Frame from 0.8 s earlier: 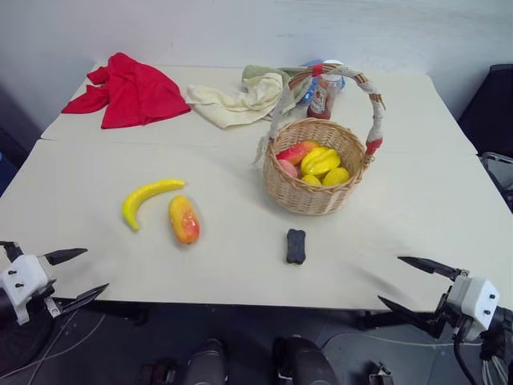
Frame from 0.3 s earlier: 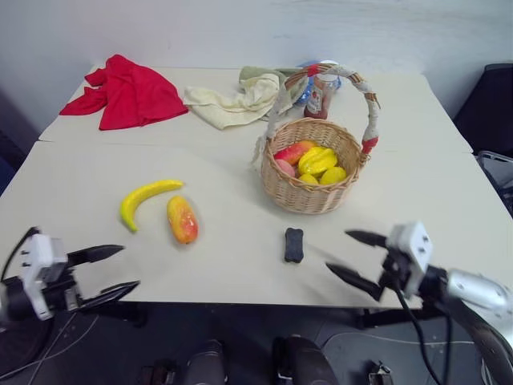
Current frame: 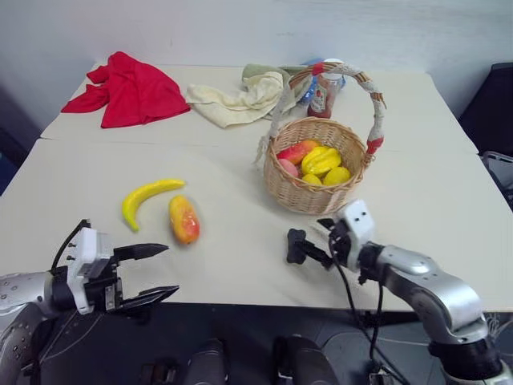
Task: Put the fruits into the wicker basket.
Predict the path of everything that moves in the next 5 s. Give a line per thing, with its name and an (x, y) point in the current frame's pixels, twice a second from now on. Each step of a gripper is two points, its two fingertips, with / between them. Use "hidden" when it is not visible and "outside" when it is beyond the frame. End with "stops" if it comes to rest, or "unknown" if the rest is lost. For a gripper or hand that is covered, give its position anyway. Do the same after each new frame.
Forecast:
black eraser: (296, 246) (288, 249) (387, 221) (457, 209) (447, 207) (448, 211) (449, 211) (448, 210) (450, 211) (459, 220) (454, 214)
yellow banana: (146, 197) (139, 200) (139, 200) (139, 200) (129, 204) (132, 202) (132, 202) (128, 201) (119, 184) (258, 145) (298, 157)
red-yellow mango: (184, 219) (178, 221) (178, 221) (178, 221) (169, 225) (172, 223) (172, 223) (170, 224) (172, 222) (183, 219) (177, 221)
wicker basket: (316, 156) (309, 155) (309, 155) (309, 155) (299, 154) (303, 155) (303, 154) (301, 153) (304, 153) (315, 155) (308, 154)
left gripper: (169, 248)/(180, 286) (176, 242)/(188, 281) (192, 227)/(204, 265) (208, 212)/(219, 250) (133, 221)/(154, 248) (41, 251)/(58, 276) (49, 231)/(70, 244) (95, 206)/(113, 209) (105, 195)/(110, 193) (239, 145)/(244, 151) (270, 126)/(286, 140)
right gripper: (317, 221)/(295, 242) (281, 236)/(275, 243) (386, 208)/(381, 215) (462, 196)/(459, 203) (459, 164)/(433, 179) (370, 184)/(348, 222) (303, 203)/(292, 252) (309, 193)/(293, 238) (328, 185)/(305, 225) (392, 172)/(357, 205) (383, 185)/(347, 213)

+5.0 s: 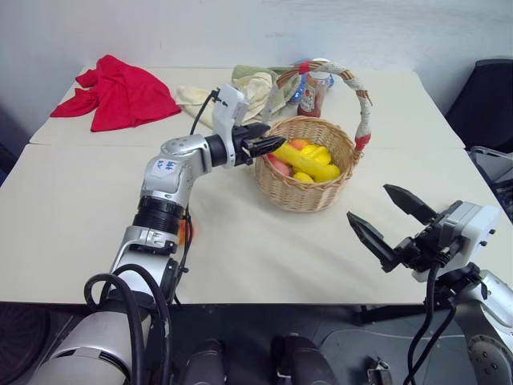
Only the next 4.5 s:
black eraser: (454, 214) (444, 207) (447, 209) (451, 212) (457, 217) (455, 213) (446, 207) (449, 210) (447, 208) (446, 205)
yellow banana: (298, 157) (285, 157) (289, 157) (293, 157) (302, 158) (298, 159) (287, 158) (289, 158) (334, 146) (380, 134)
red-yellow mango: (177, 221) (167, 225) (172, 225) (178, 225) (223, 191) (298, 131) (293, 156) (293, 156) (334, 143) (374, 131)
wicker basket: (308, 154) (297, 154) (301, 154) (305, 155) (313, 156) (309, 155) (301, 153) (304, 153) (348, 143) (393, 133)
left gripper: (270, 126)/(286, 140) (114, 168)/(138, 188) (144, 186)/(161, 198) (175, 204)/(185, 208) (229, 174)/(238, 180) (303, 111)/(317, 121) (281, 105)/(305, 129) (186, 167)/(196, 203) (192, 171)/(203, 206) (198, 175)/(209, 209)
right gripper: (383, 185)/(347, 213) (319, 188)/(300, 232) (308, 193)/(292, 239) (298, 198)/(285, 247) (338, 199)/(317, 238) (386, 210)/(353, 237) (399, 188)/(362, 214) (367, 132)/(346, 159) (403, 133)/(387, 150) (439, 135)/(428, 141)

